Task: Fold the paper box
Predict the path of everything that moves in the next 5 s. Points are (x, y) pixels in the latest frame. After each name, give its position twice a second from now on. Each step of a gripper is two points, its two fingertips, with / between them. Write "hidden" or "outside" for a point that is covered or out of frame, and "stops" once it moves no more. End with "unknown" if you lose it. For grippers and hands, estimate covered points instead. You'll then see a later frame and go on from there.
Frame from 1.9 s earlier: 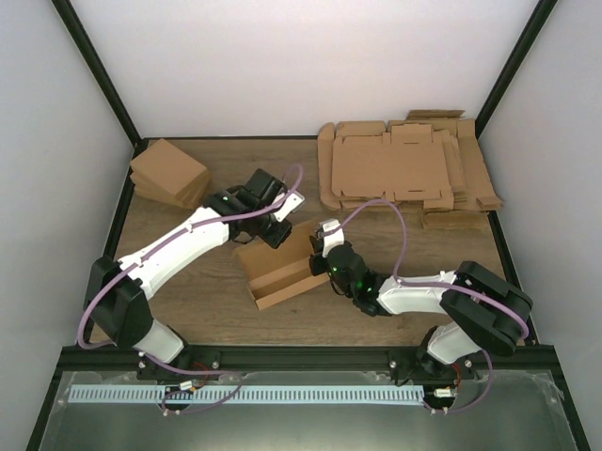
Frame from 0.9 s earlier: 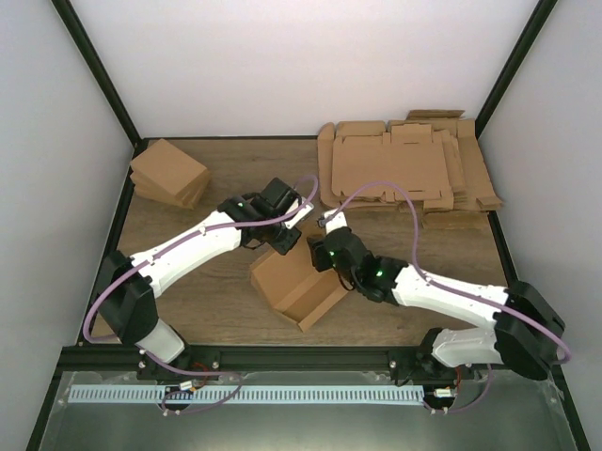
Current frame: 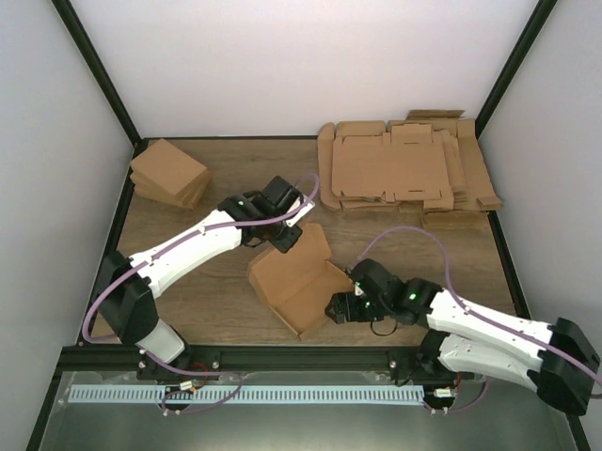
brown cardboard box: (299, 280) (292, 262) (291, 252) (294, 251) (296, 251) (297, 253) (297, 256) (297, 259) (299, 234) (297, 225) (295, 227)
robot's left gripper: (290, 233)/(291, 233) (292, 211)/(301, 220) (252, 194)/(288, 209) (216, 239)/(252, 231) (229, 266)/(260, 258) (243, 259)/(261, 254) (252, 257)/(261, 254) (251, 253)/(257, 251) (261, 212)/(268, 211) (260, 195)/(278, 190) (238, 215)/(269, 208)
robot's right gripper: (325, 312)/(350, 311) (299, 304)/(319, 300) (308, 270)/(326, 261) (317, 210)/(336, 199) (316, 206)/(332, 194) (315, 205)/(323, 197) (311, 208)/(314, 204) (315, 218)/(316, 218) (333, 205)/(336, 204) stops

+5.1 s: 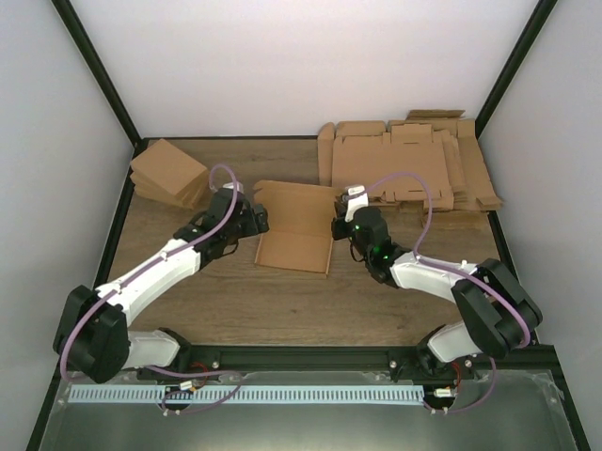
robot's left gripper: (237, 218)/(266, 212) (242, 210)/(259, 208) (255, 206)/(256, 206) (257, 212)/(257, 212) (253, 217)/(254, 217) (258, 228)/(259, 228) (245, 240)/(257, 238) (221, 245)/(243, 238) (215, 215)/(239, 206) (216, 199)/(238, 190) (235, 205)/(250, 196)
robot's right gripper: (335, 204)/(337, 204) (329, 202)/(330, 202) (325, 202)/(327, 201) (322, 206)/(324, 206) (314, 195)/(318, 196) (318, 220)/(321, 221) (319, 225)/(321, 225) (319, 229)/(322, 228) (317, 231)/(321, 230) (328, 207)/(347, 204) (317, 181)/(337, 187)

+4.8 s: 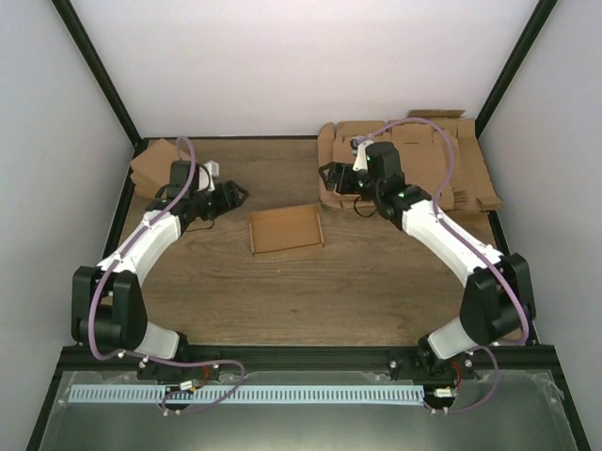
robot's left gripper: (229, 202)/(246, 193) (239, 214)/(253, 204) (243, 221)/(255, 212) (247, 231)/(258, 224) (249, 240)/(258, 234) (250, 239)/(258, 234) (249, 238)/(257, 233) (247, 238)/(255, 234) (248, 239)/(257, 234) (248, 241)/(258, 235) (252, 249)/(261, 242)
robot's right gripper: (321, 170)/(344, 172) (314, 191)/(331, 198) (311, 197)/(326, 204) (307, 212)/(320, 217) (308, 226)/(319, 230) (309, 228)/(319, 231) (310, 229)/(328, 230) (313, 227)/(321, 227) (313, 232)/(318, 232) stops

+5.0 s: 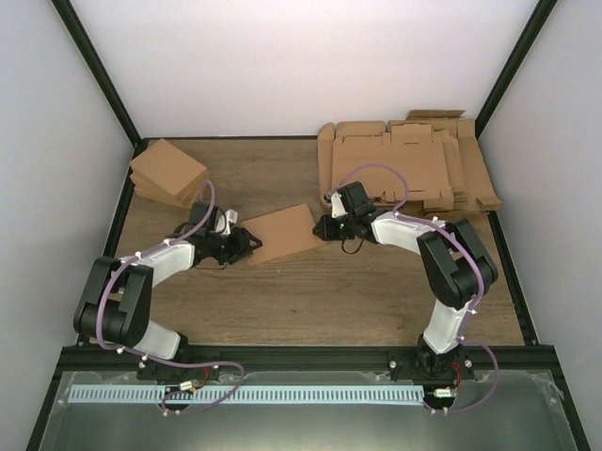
robot's left gripper: (253, 250)/(262, 243) (254, 250)/(260, 246) (236, 248)/(253, 241) (238, 256)/(255, 248) (246, 255)/(257, 249) (247, 259)/(257, 253) (238, 248)/(255, 239) (252, 252)/(260, 247) (255, 249)/(261, 245) (248, 250)/(258, 245) (234, 246)/(251, 241)
robot's right gripper: (313, 232)/(318, 232) (315, 231)/(320, 231) (316, 230)/(325, 229) (315, 222)/(328, 221) (317, 231)/(322, 230) (318, 233)/(325, 232) (319, 232)/(326, 231) (320, 232)/(327, 231) (322, 231)/(326, 230) (321, 238)/(331, 237) (327, 232)/(347, 228)

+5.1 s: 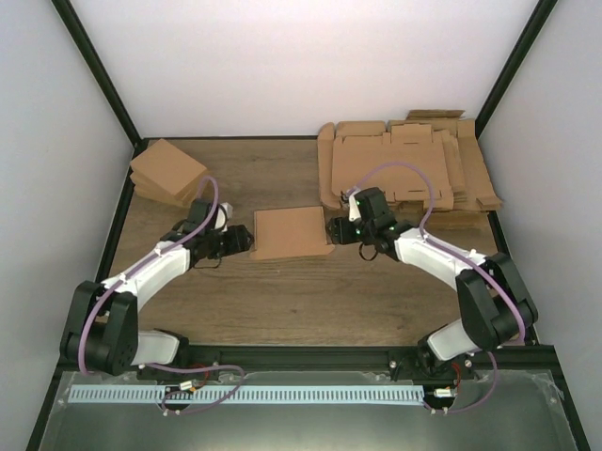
brown cardboard box: (292, 233) (291, 233) (294, 251) (296, 256) (296, 257) (296, 256) (294, 252) (297, 234) (296, 233) (294, 253) (294, 253)
robot's left gripper: (235, 244)/(253, 238) (245, 239)/(261, 233) (257, 249)/(270, 246) (243, 249)/(263, 246) (255, 252)/(273, 251) (254, 241)/(273, 240) (254, 226)/(273, 226) (260, 247)/(278, 248) (260, 257)/(276, 257) (266, 265)/(278, 265) (264, 263)/(276, 262)
robot's right gripper: (326, 228)/(347, 224) (315, 228)/(328, 227) (320, 259)/(331, 259) (325, 246)/(346, 244) (310, 234)/(321, 231) (310, 237)/(316, 235) (313, 231)/(316, 231) (315, 226)/(318, 226) (319, 227)/(322, 227) (317, 228)/(323, 228) (311, 235)/(318, 234)

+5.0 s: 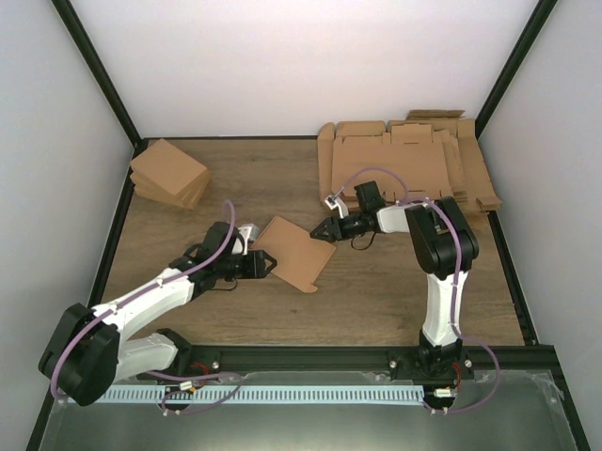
brown cardboard box: (294, 253) (293, 249) (294, 243) (303, 220) (311, 216) (310, 217) (306, 220) (298, 218) (299, 225) (305, 240) (307, 241)
robot's left gripper: (264, 263)/(276, 263) (263, 266)/(274, 266) (266, 268)/(273, 268) (268, 270)/(271, 269) (285, 241)/(286, 241) (289, 242)/(289, 242) (289, 246)/(289, 246) (293, 245)/(293, 245) (290, 247)/(290, 247) (302, 268)/(303, 268) (297, 266)/(298, 266)
robot's right gripper: (311, 236)/(318, 235) (313, 232)/(315, 232) (314, 230)/(316, 230) (316, 232)/(317, 232) (316, 231)/(318, 231) (313, 231)/(316, 231) (308, 231)/(312, 230) (297, 233)/(302, 231) (298, 235)/(304, 231) (312, 252)/(319, 248) (321, 240)/(331, 236)

